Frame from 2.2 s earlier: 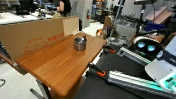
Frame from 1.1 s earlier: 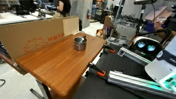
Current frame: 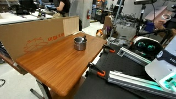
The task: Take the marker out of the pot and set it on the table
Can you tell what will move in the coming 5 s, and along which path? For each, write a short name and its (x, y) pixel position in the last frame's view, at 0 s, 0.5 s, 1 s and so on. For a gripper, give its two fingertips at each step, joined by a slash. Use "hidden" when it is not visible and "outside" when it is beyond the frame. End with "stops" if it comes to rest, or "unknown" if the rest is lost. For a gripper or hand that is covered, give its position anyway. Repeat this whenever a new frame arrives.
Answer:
gripper: outside/(113, 0) outside/(113, 0) outside/(113, 0) outside/(113, 0) (117, 6)/(111, 6) (112, 12)/(102, 9) (103, 13)/(91, 7) (103, 12)/(91, 7) (102, 19)/(90, 15) (93, 25)/(83, 19) (92, 36)/(83, 30)

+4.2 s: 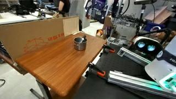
black and white marker: (82, 41) (82, 41) (82, 41) (82, 41) (81, 41) (81, 41) (81, 41) (79, 38) (77, 30) (77, 17) (82, 20)
gripper: (99, 22)/(87, 17) (92, 29)/(82, 23) (93, 38)/(84, 32) (88, 37)/(79, 32) (87, 39)/(78, 33) (86, 41)/(79, 37) (83, 40)/(81, 39) (82, 39)/(80, 38) (80, 28)/(78, 26) (82, 12)/(80, 10) (87, 17)/(85, 16)

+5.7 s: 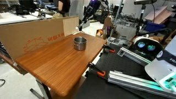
black and white marker: (81, 25) (78, 33) (78, 37) stops
gripper: (85, 23)/(83, 22) (80, 30)/(79, 29) (81, 36)/(80, 35) (81, 36)/(79, 35) (82, 36)/(77, 32) (83, 28)/(77, 23) (85, 22)/(78, 17) stops

